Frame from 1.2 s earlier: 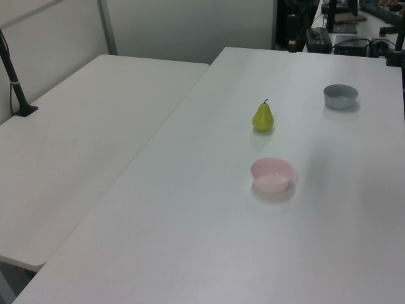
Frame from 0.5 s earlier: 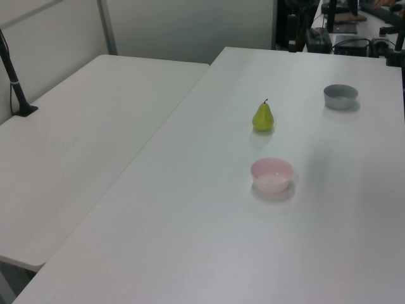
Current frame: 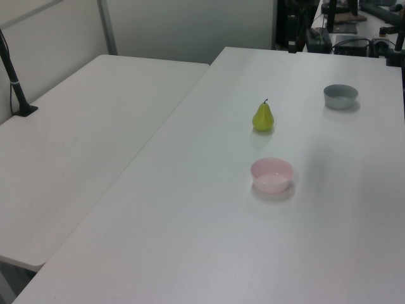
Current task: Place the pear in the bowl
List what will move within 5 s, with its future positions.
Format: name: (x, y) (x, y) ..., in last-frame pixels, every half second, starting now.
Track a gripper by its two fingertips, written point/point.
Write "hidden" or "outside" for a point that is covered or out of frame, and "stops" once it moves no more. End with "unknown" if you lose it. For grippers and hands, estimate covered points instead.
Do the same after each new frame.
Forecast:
green pear: (263, 118) (263, 118) (263, 118) (263, 118) (263, 118) (263, 118) (262, 118) (261, 118) (262, 106) (265, 83) (266, 64)
gripper: (301, 40)/(293, 52) (289, 44)/(280, 57) (274, 58)/(265, 70) (270, 84)/(262, 99) (271, 100)/(264, 115) (268, 110)/(262, 126) (265, 111)/(259, 127) (264, 113)/(259, 127) (265, 109)/(260, 123) (269, 79)/(262, 92) (273, 54)/(265, 67)

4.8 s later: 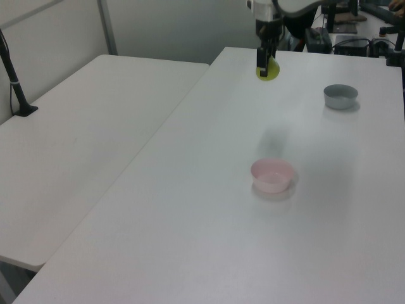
green pear: (268, 67) (264, 60) (267, 82) (276, 99) (281, 124) (278, 150) (274, 162) (274, 167) stops
gripper: (272, 63)/(264, 76) (268, 55)/(261, 67) (264, 78)/(260, 91) (278, 94)/(278, 110) (280, 122)/(281, 139) (277, 146)/(277, 164) (273, 155)/(272, 173) (272, 159)/(271, 178) (272, 157)/(271, 178) (268, 139)/(265, 159) (275, 91)/(270, 111)

